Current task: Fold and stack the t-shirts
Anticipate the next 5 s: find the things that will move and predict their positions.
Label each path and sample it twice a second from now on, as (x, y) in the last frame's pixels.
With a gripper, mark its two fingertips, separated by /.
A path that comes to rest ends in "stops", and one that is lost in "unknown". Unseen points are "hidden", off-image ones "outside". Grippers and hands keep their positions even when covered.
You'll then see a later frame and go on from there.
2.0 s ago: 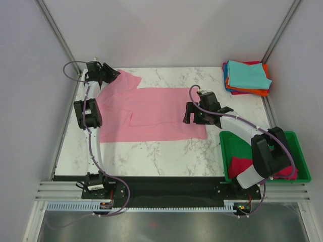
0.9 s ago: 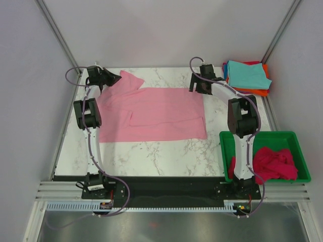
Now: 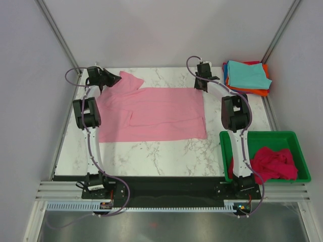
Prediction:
pink t-shirt: (147, 112) (146, 112) (146, 119) (147, 122) (147, 124) (147, 124) (147, 123) (150, 125) (153, 128) stops
robot's left gripper: (121, 78)/(121, 78) (116, 72)/(116, 72) (113, 88)/(113, 88) (103, 96)/(103, 96) (100, 120)/(105, 116) (103, 120)/(108, 117) (110, 122)/(112, 120) (121, 104)/(124, 102) (167, 82)/(177, 80) (127, 75)/(139, 71) (127, 130)/(137, 129)
robot's right gripper: (198, 87)/(198, 87) (198, 89)/(198, 89) (203, 97)/(203, 97) (206, 108)/(206, 108) (205, 122)/(215, 124) (192, 114)/(203, 115) (182, 117)/(191, 118) (169, 137)/(180, 139) (141, 164)/(152, 161) (158, 120)/(172, 120) (159, 94)/(170, 95)

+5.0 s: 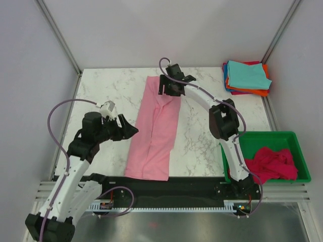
pink t-shirt: (154, 128) (154, 123) (154, 115) (154, 113) (154, 113) (154, 113) (154, 113) (155, 114) (157, 112) (157, 102) (157, 100)
robot's left gripper: (127, 130)/(137, 129) (128, 132)/(137, 133) (128, 132)/(137, 132) (121, 138)/(130, 134) (127, 153)/(134, 150) (129, 155)/(135, 152) (130, 157)/(135, 154) (133, 156)/(133, 156) (137, 150)/(137, 150) (140, 124)/(140, 124) (139, 103)/(139, 103)
robot's right gripper: (159, 94)/(170, 95) (153, 90)/(163, 92) (150, 81)/(160, 83) (162, 82)/(175, 82) (174, 153)/(185, 153) (165, 159)/(174, 159) (168, 158)/(173, 158) (172, 159)/(172, 159) (177, 157)/(177, 157) (177, 122)/(177, 122) (177, 104)/(177, 104)

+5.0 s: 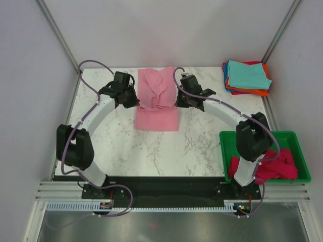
pink t-shirt: (157, 100) (156, 98) (156, 98) (156, 98) (156, 98) (156, 98) (156, 98) (159, 105) (161, 116) (159, 113) (158, 111)
robot's left gripper: (139, 104)/(139, 104) (140, 97)/(140, 97) (129, 83)/(138, 79) (125, 116)/(133, 112) (127, 126)/(134, 121) (134, 126)/(138, 123) (137, 126)/(137, 126) (138, 129)/(138, 129) (137, 136)/(137, 136) (136, 115)/(136, 115) (136, 94)/(136, 94)
robot's right gripper: (177, 104)/(177, 104) (175, 99)/(175, 99) (174, 79)/(184, 81) (176, 116)/(185, 119) (171, 123)/(178, 126) (171, 123)/(175, 124) (174, 124)/(175, 124) (181, 133)/(181, 133) (186, 135)/(186, 135) (183, 116)/(183, 116) (179, 98)/(179, 98)

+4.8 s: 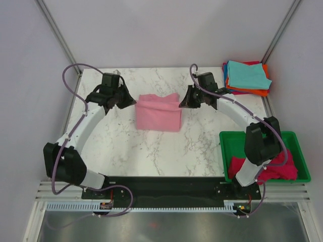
pink t-shirt: (158, 113) (157, 108) (156, 107) (155, 106) (157, 106) (202, 95) (225, 83) (237, 68) (243, 67) (247, 70) (248, 73)
robot's left gripper: (135, 102)/(135, 102) (136, 90)/(137, 89) (121, 80)/(132, 72) (122, 112)/(134, 108) (118, 134)/(131, 131) (115, 130)/(127, 128) (116, 131)/(128, 129) (116, 131)/(128, 129) stops
robot's right gripper: (181, 106)/(181, 106) (172, 92)/(179, 95) (180, 92)/(190, 97) (167, 95)/(176, 98) (169, 97)/(169, 97) (209, 80)/(209, 80) (232, 68)/(232, 68) (248, 46)/(248, 46) (251, 50)/(251, 50) (262, 52)/(262, 52) (265, 66)/(265, 66)

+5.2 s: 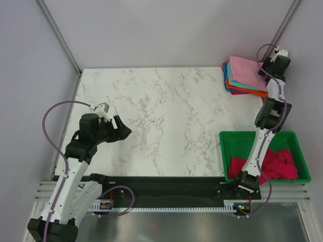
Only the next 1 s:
robot's right gripper: (262, 69)/(269, 71) (280, 44)/(297, 52) (204, 65)/(219, 70)

